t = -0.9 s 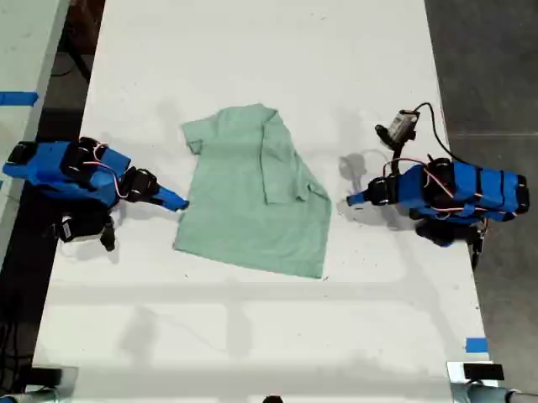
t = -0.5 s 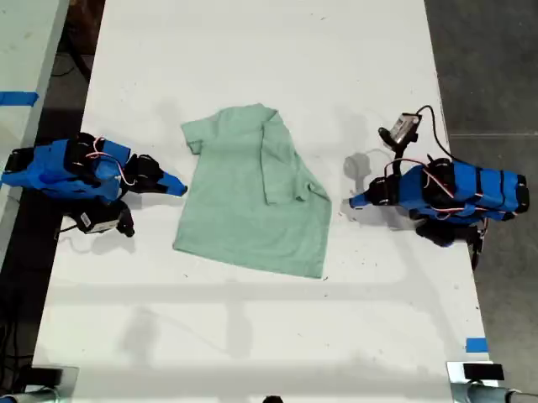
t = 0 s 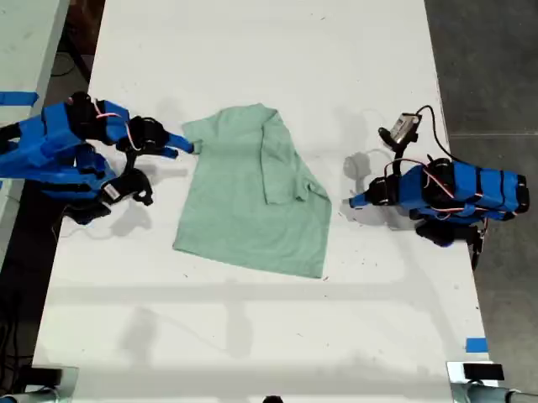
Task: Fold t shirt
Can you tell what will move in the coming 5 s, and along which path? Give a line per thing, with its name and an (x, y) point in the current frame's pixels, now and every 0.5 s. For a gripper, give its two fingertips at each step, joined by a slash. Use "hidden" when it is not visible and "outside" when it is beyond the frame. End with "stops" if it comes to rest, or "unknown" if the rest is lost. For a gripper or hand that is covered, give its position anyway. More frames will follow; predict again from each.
robot's left gripper: (182, 158)/(191, 156) (188, 126)/(201, 125) (195, 129)/(198, 129) (196, 128)/(197, 128) (224, 132)/(224, 132) (250, 159)/(258, 160) (214, 135)/(214, 135) (192, 182)/(192, 182) (189, 178)/(189, 178) stops

